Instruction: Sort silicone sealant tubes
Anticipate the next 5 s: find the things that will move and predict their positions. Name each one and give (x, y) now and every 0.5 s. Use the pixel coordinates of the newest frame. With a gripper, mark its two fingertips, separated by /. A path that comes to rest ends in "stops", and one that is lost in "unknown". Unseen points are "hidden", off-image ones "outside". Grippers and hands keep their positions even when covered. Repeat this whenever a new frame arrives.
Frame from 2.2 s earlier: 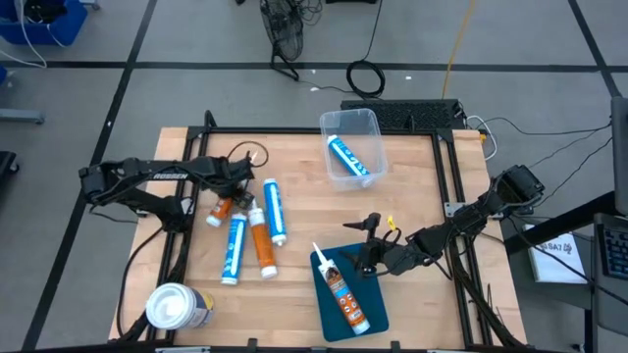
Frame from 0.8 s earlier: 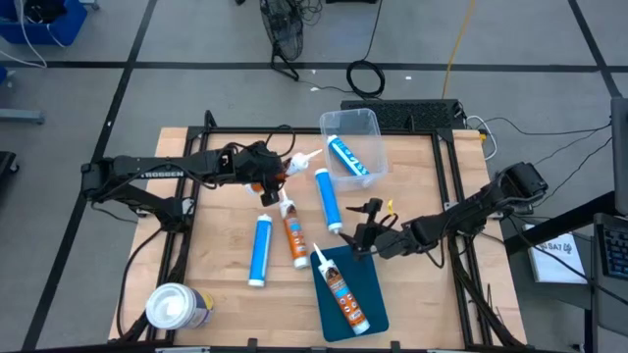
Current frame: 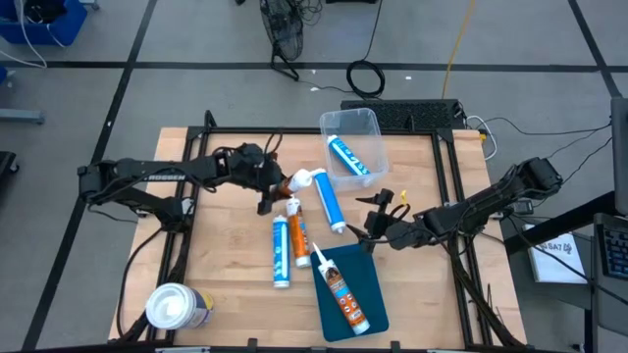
orange sealant tube with nozzle: (287, 186) (283, 192) (260, 195) (264, 201) (268, 202) (268, 201) (272, 200) (279, 200) (288, 200) (301, 202) (301, 202)
robot's left gripper: (294, 183)/(293, 196) (295, 190)/(291, 202) (268, 192)/(263, 204) (275, 206)/(271, 220) (279, 196)/(278, 211) (280, 196)/(279, 210) (280, 195)/(279, 209) (283, 195)/(282, 209) (305, 199)/(304, 214) (312, 195)/(311, 210) (312, 196)/(311, 210)
robot's right gripper: (345, 222)/(355, 199) (341, 225)/(348, 201) (343, 221)/(351, 197) (338, 212)/(346, 189) (344, 196)/(353, 177) (342, 194)/(352, 178) (334, 202)/(340, 181) (326, 203)/(333, 180) (312, 211)/(317, 187) (300, 223)/(301, 198) (298, 222)/(299, 196)

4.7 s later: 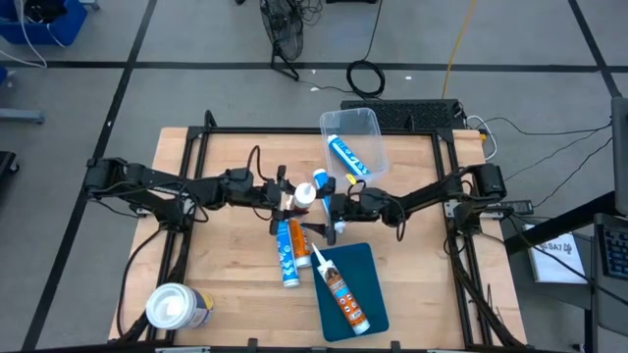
orange sealant tube with nozzle: (301, 202) (302, 203) (305, 204) (306, 205) (305, 205) (310, 213) (319, 229) (337, 251) (351, 266) (353, 276) (347, 280)
robot's left gripper: (312, 196)/(310, 210) (312, 197)/(310, 212) (317, 201)/(314, 215) (318, 203)/(315, 217) (318, 202)/(315, 218) (308, 192)/(304, 213) (295, 180)/(294, 200) (294, 181)/(294, 199) stops
robot's right gripper: (299, 222)/(300, 197) (298, 222)/(299, 197) (298, 222)/(299, 196) (298, 222)/(299, 198) (298, 217)/(299, 203) (299, 218)/(299, 205) (319, 247)/(319, 236) (335, 274)/(339, 266) (351, 287)/(357, 281) (353, 297)/(360, 291) (348, 303)/(355, 292)

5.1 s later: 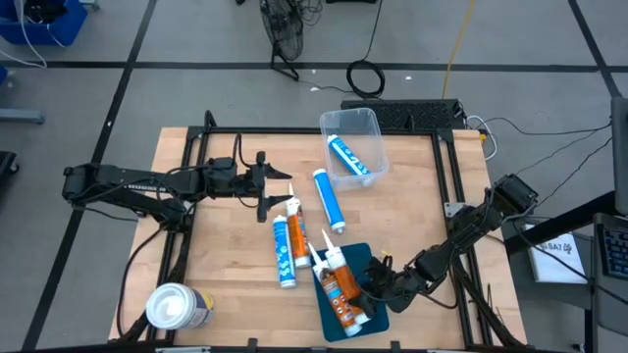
robot's left gripper: (294, 177)/(295, 195) (294, 177)/(295, 195) (294, 177)/(295, 195) (292, 183)/(293, 199) (297, 213)/(298, 229) (302, 230)/(300, 246) (304, 242)/(302, 259) (313, 259)/(309, 276) (310, 252)/(308, 268) (311, 253)/(308, 268) (304, 249)/(303, 265)
robot's right gripper: (347, 303)/(355, 291) (343, 308)/(348, 293) (338, 308)/(336, 289) (329, 283)/(325, 261) (331, 253)/(329, 231) (329, 241)/(328, 219) (329, 240)/(327, 218) (329, 243)/(327, 221) stops

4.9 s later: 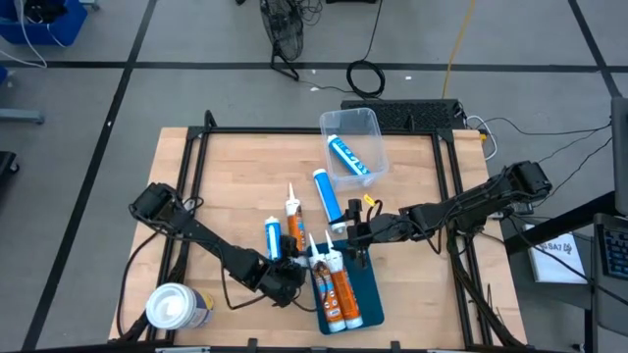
orange sealant tube with nozzle: (296, 229) (295, 223) (290, 209) (291, 201) (291, 202) (291, 202) (290, 201) (289, 201) (275, 203) (272, 209) (272, 211)
blue sealant tube: (276, 253) (272, 253) (258, 255) (235, 253) (216, 252) (201, 252) (201, 252) (201, 252) (209, 252) (219, 252) (227, 252)
robot's left gripper: (306, 252)/(305, 268) (294, 240)/(295, 256) (264, 219)/(269, 233) (258, 209)/(264, 223) (283, 203)/(291, 217) (282, 201)/(290, 214) (280, 205)/(288, 217) (276, 205)/(281, 215) (270, 197)/(275, 206) (267, 199)/(269, 202) (266, 202)/(272, 220)
robot's right gripper: (329, 246)/(328, 224) (329, 246)/(328, 224) (329, 246)/(328, 224) (330, 245)/(328, 223) (331, 235)/(332, 213) stops

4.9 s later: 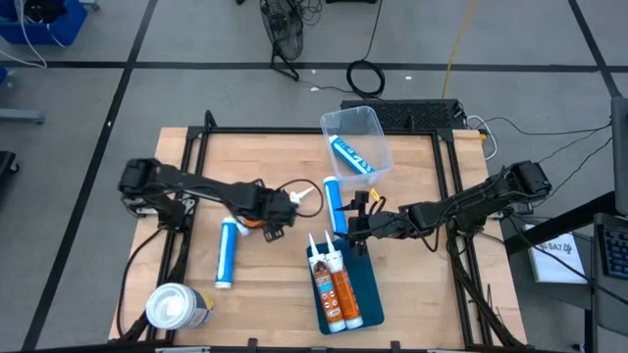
orange sealant tube with nozzle: (272, 211) (274, 211) (275, 212) (277, 211) (275, 211) (270, 208) (271, 202) (272, 196) (279, 193) (293, 194) (298, 195)
robot's left gripper: (267, 202)/(273, 217) (266, 209)/(272, 228) (270, 208)/(274, 219) (282, 201)/(285, 215) (283, 210)/(282, 224) (281, 199)/(281, 214) (281, 188)/(282, 202) (281, 187)/(282, 201) (285, 189)/(286, 203) (308, 190)/(309, 205) (304, 191)/(305, 205)
robot's right gripper: (332, 230)/(333, 209) (332, 230)/(333, 210) (332, 230)/(333, 209) (332, 229)/(334, 209) (333, 225)/(336, 205) (326, 209)/(332, 190) (315, 201)/(318, 182) (295, 200)/(296, 179) (284, 201)/(282, 179) (284, 205)/(283, 184) (286, 206)/(284, 186)

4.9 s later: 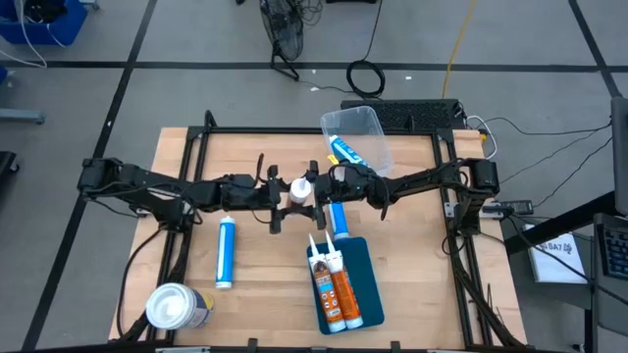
orange sealant tube with nozzle: (298, 195) (298, 195) (298, 195) (298, 195) (298, 195) (327, 223) (339, 257) (346, 268) (356, 271) (357, 279) (356, 281)
robot's left gripper: (305, 191)/(306, 206) (304, 192)/(305, 206) (304, 192)/(305, 207) (303, 192)/(304, 208) (288, 187)/(289, 206) (278, 186)/(279, 204) (280, 187)/(281, 204) (281, 184)/(282, 202) (283, 175)/(286, 194) stops
robot's right gripper: (286, 206)/(284, 186) (286, 206)/(284, 186) (285, 202)/(284, 189) (286, 203)/(285, 190) (287, 201)/(286, 188) (315, 230)/(312, 218) (329, 263)/(328, 251) (333, 267)/(337, 257) (342, 267)/(349, 261) (344, 277)/(351, 271) (344, 280)/(351, 273)

